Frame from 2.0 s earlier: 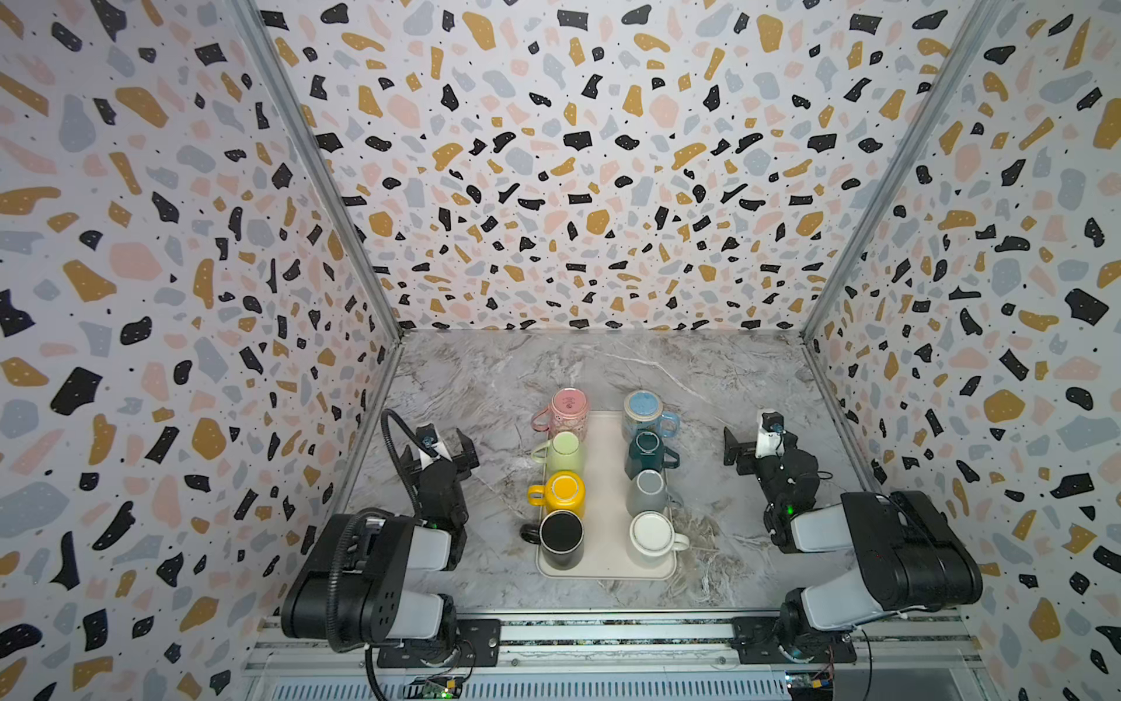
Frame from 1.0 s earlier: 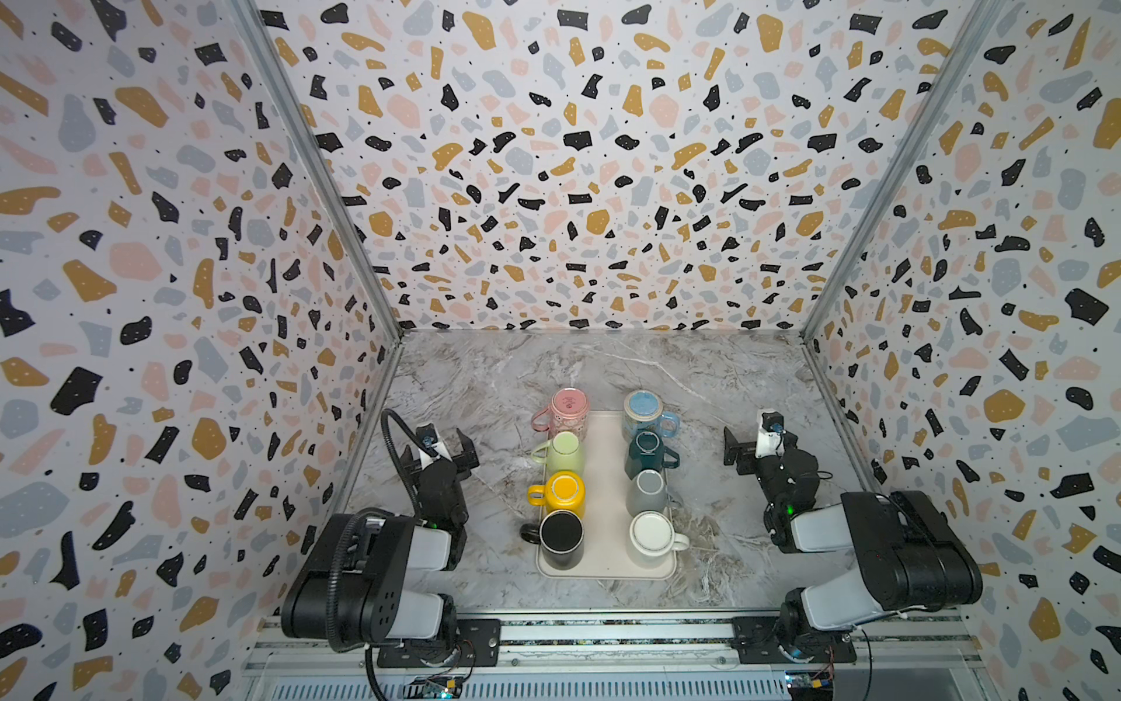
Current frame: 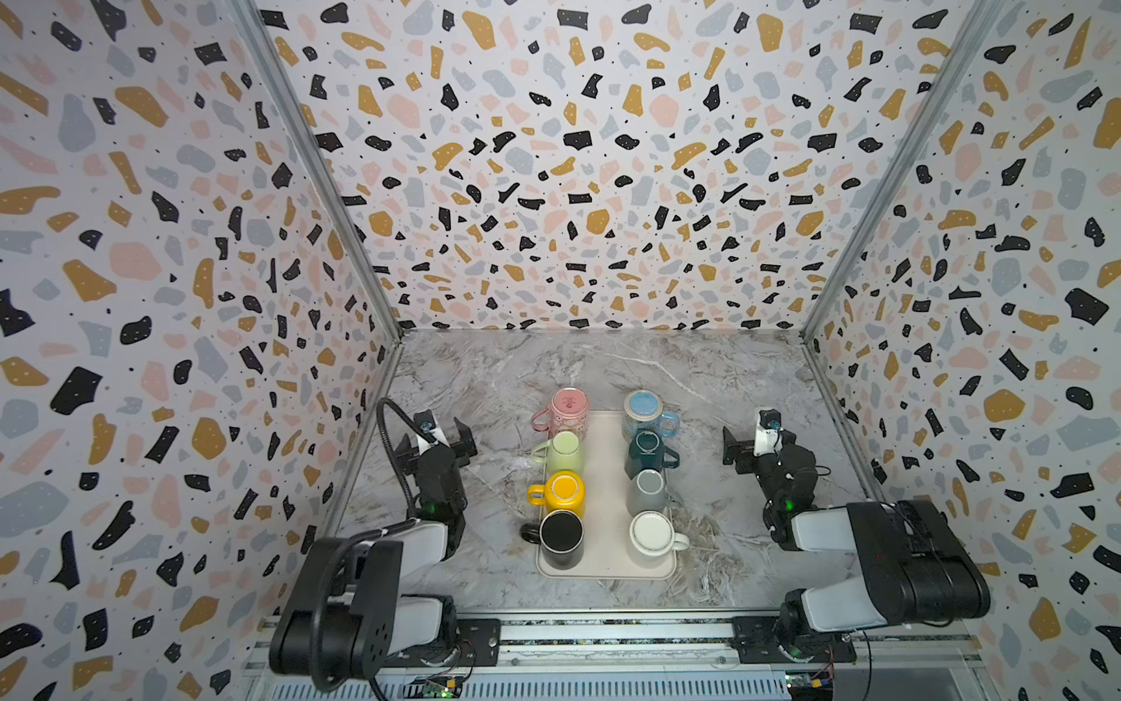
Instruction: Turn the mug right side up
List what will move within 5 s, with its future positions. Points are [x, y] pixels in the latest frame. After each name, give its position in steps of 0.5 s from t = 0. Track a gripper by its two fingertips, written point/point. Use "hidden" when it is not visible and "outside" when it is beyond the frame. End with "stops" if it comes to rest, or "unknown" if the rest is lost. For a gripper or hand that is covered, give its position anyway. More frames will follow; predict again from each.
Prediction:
robot's left gripper: [409, 434]/[453, 419] [398, 416]/[444, 396] [413, 425]/[453, 405] [411, 424]/[450, 404] [407, 423]/[447, 401] [406, 424]/[445, 402] [401, 428]/[441, 404] stops
robot's right gripper: [725, 429]/[767, 425] [731, 377]/[770, 377] [706, 398]/[714, 414] [700, 409]/[694, 426] [684, 414]/[677, 429] [683, 417]/[675, 433] [676, 407]/[668, 422] [673, 404]/[666, 416] [671, 401]/[667, 408] [668, 396]/[665, 399] [664, 392]/[662, 396]

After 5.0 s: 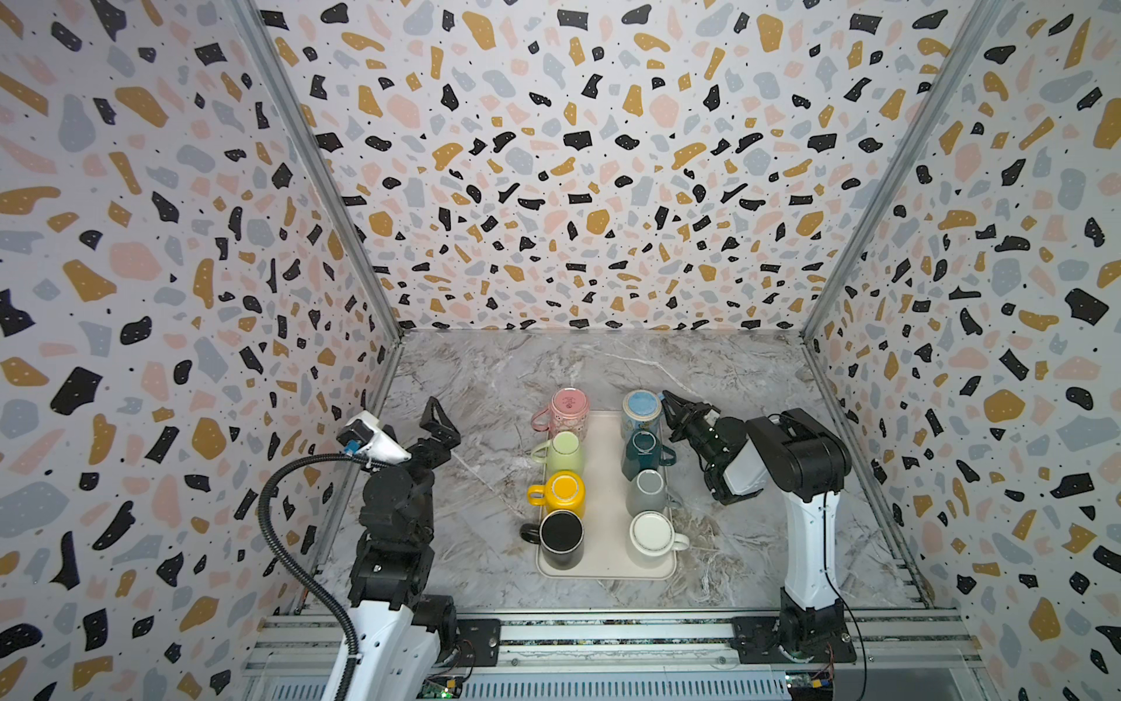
light blue mug with yellow interior: [643, 414] [640, 412] [637, 410] [634, 400] [633, 381] [636, 373] [646, 370] [631, 386] [641, 398] [646, 403] [646, 407]
robot's left gripper: [392, 426]/[434, 402] [391, 428]/[433, 404] [390, 428]/[432, 404] [390, 429]/[431, 404] [390, 429]/[431, 404] [390, 428]/[432, 404] [413, 418]/[455, 400] [447, 371]/[487, 370] [494, 349]/[527, 367] [565, 380]/[587, 404] [584, 402]/[605, 426]
robot's right gripper: [664, 392]/[661, 396] [660, 386]/[657, 390] [656, 382]/[654, 386] [654, 375]/[652, 378] [653, 357]/[651, 359] [654, 339]/[654, 341] [638, 355]/[640, 355] [608, 391]/[611, 389] [602, 421]/[605, 418] stops

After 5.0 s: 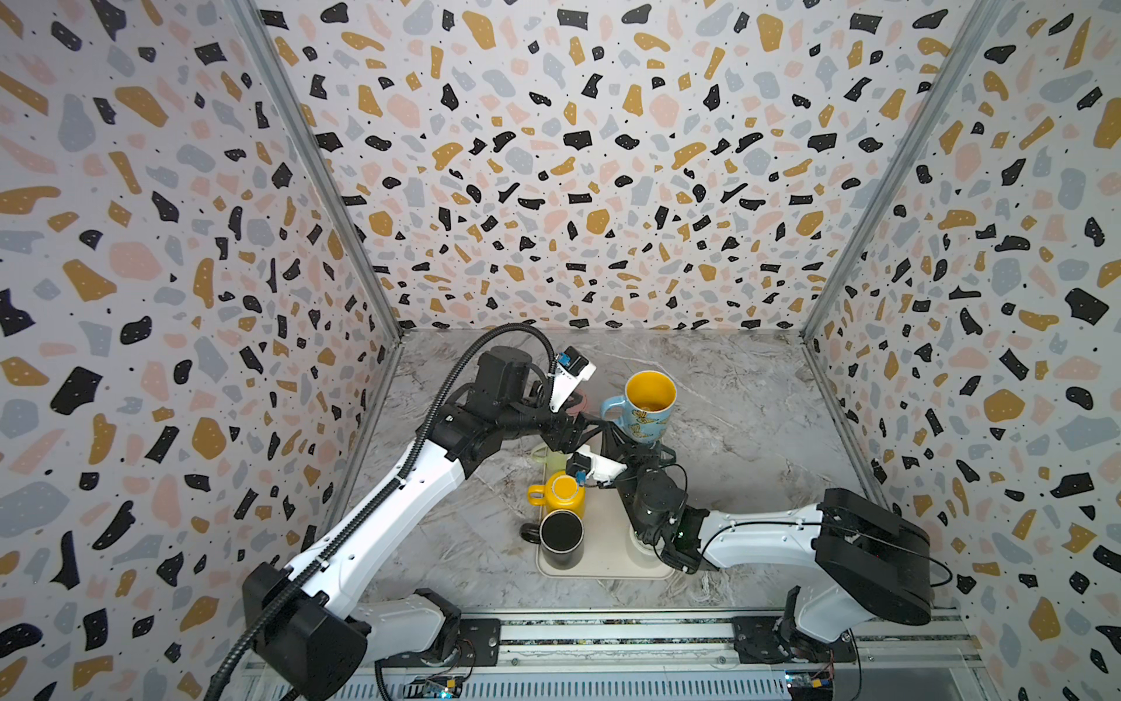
light blue mug with yellow interior: [646, 407] [641, 410] [639, 412] [637, 409] [634, 407] [609, 392] [571, 368] [533, 343] [518, 348] [513, 360] [508, 373]
robot's left gripper: [584, 402]/[605, 426] [592, 407]/[612, 430] [597, 410]/[614, 429] [604, 413]/[615, 426] [604, 411]/[608, 415] [601, 414]/[605, 418] [583, 401]/[588, 404] [520, 360]/[526, 362] [492, 370]/[497, 370] [493, 370]/[499, 370] [496, 385]/[501, 384]
robot's right gripper: [606, 426]/[609, 423] [603, 430]/[605, 427] [599, 433]/[602, 431] [598, 434]/[600, 431] [598, 435]/[600, 432] [596, 437]/[607, 425] [623, 430]/[645, 415] [660, 432]/[689, 418] [661, 440]/[690, 426] [662, 445]/[691, 431] [656, 452]/[684, 437]

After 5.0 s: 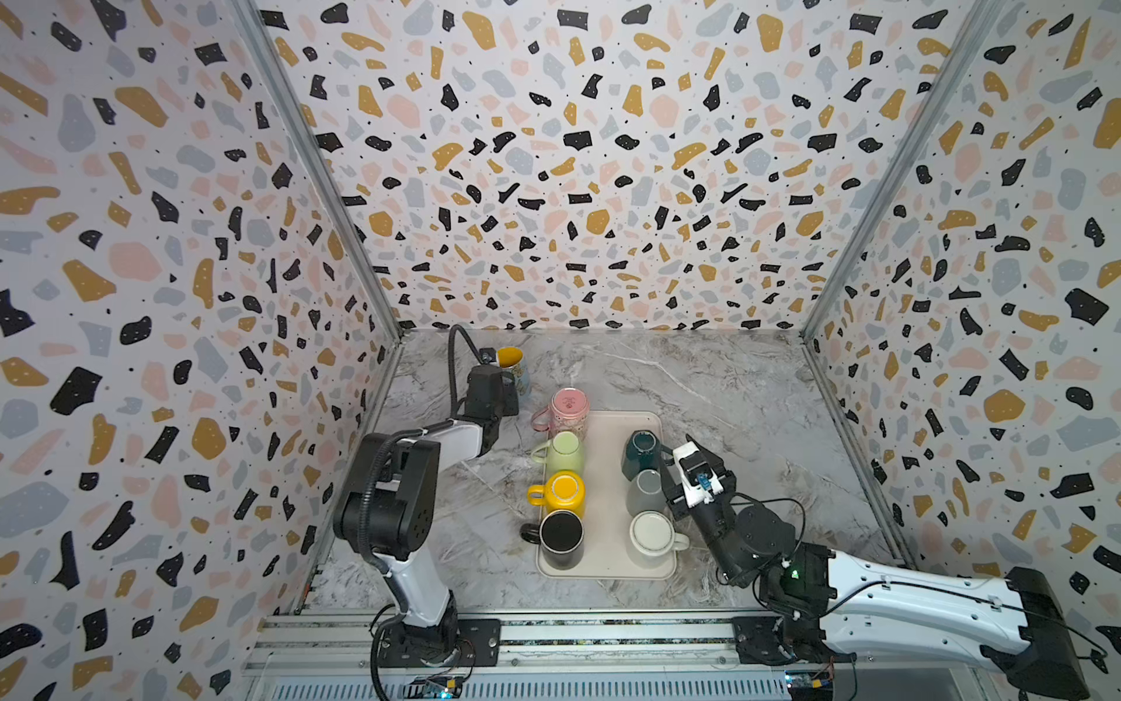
robot's left gripper: [496, 385]/[501, 384] [497, 385]/[502, 385] [490, 385]/[511, 384] [472, 378]/[498, 370] [488, 401]/[502, 383] [514, 420]/[516, 395] [546, 425]/[543, 403] [547, 418]/[543, 402] [547, 415]/[544, 403] [548, 407]/[547, 404] [553, 388]/[552, 387]
robot's right gripper: [656, 452]/[684, 437] [655, 453]/[684, 439] [653, 455]/[682, 440] [648, 455]/[680, 439] [639, 465]/[669, 449] [645, 425]/[681, 411] [645, 394]/[677, 386] [650, 387]/[680, 380] [651, 384]/[681, 378] stops

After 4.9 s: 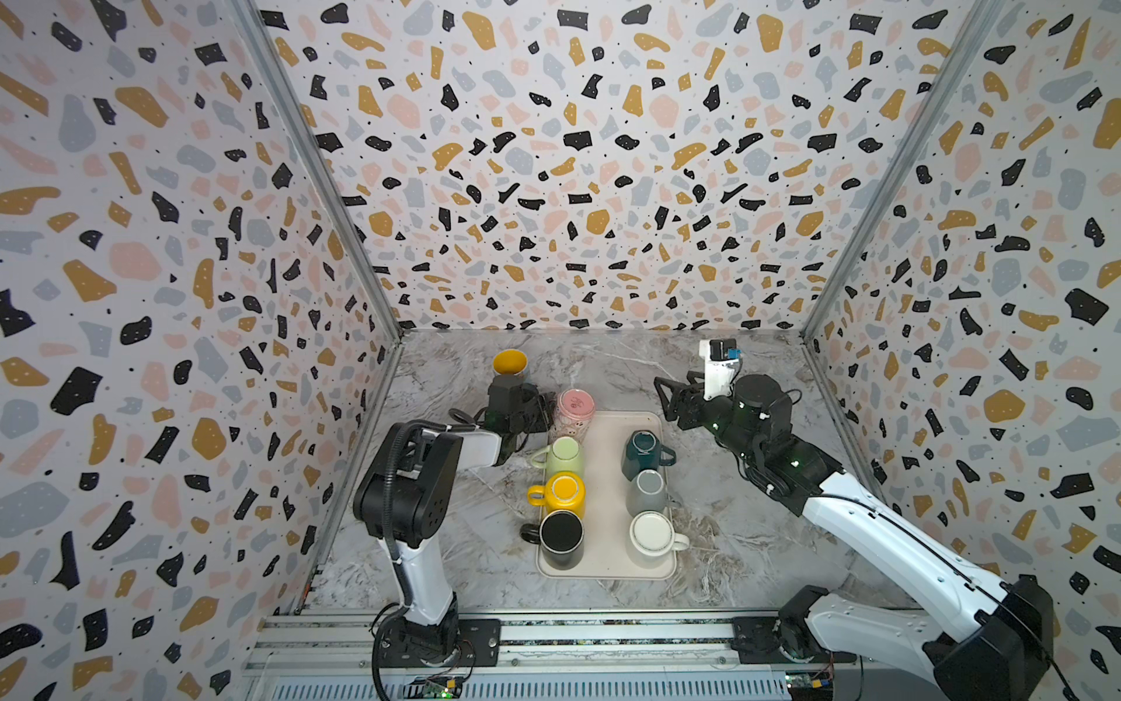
pink patterned mug: [571, 414] [574, 405] [573, 389] [587, 378] [580, 390] [580, 394] [580, 397] stops
robot's left gripper: [552, 394]/[551, 393] [560, 377]/[560, 376] [563, 357]/[563, 356] [604, 353]/[605, 353] [619, 397]/[620, 398] [616, 405]/[617, 405] [615, 407]/[615, 407] [618, 412]/[619, 412] stops
robot's right gripper: [656, 380]/[687, 375] [655, 379]/[685, 374] [654, 384]/[682, 379] [653, 381]/[679, 372] [640, 368]/[664, 352] [637, 382]/[656, 356] [629, 404]/[640, 372] [624, 410]/[630, 385] [619, 419]/[623, 399] [614, 421]/[617, 406] [612, 420]/[613, 414]

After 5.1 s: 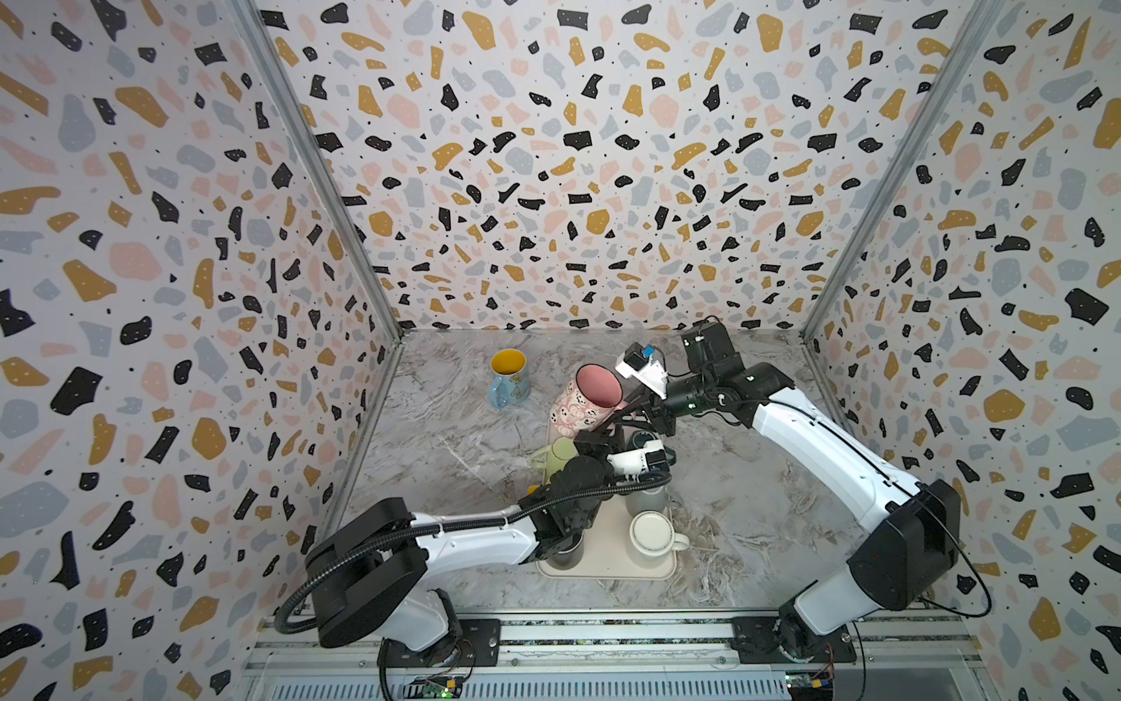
pink patterned mug: [587, 400] [585, 398] [588, 390] [594, 379] [586, 370] [568, 368] [561, 375] [557, 373] stops
robot's left gripper: [620, 416]/[620, 417] [616, 410]/[620, 418] [609, 402]/[619, 416] [589, 385]/[606, 399] [524, 355]/[559, 363] [479, 348]/[519, 348] [492, 364]/[527, 362] stops
robot's right gripper: [612, 420]/[613, 414] [610, 416]/[612, 409] [610, 400]/[613, 394] [617, 393]/[621, 388] [599, 383]/[604, 379] [575, 376]/[581, 373] [570, 381]/[576, 378] [563, 380]/[569, 377] [558, 377]/[563, 374] [554, 383]/[560, 379] [549, 384]/[560, 378]

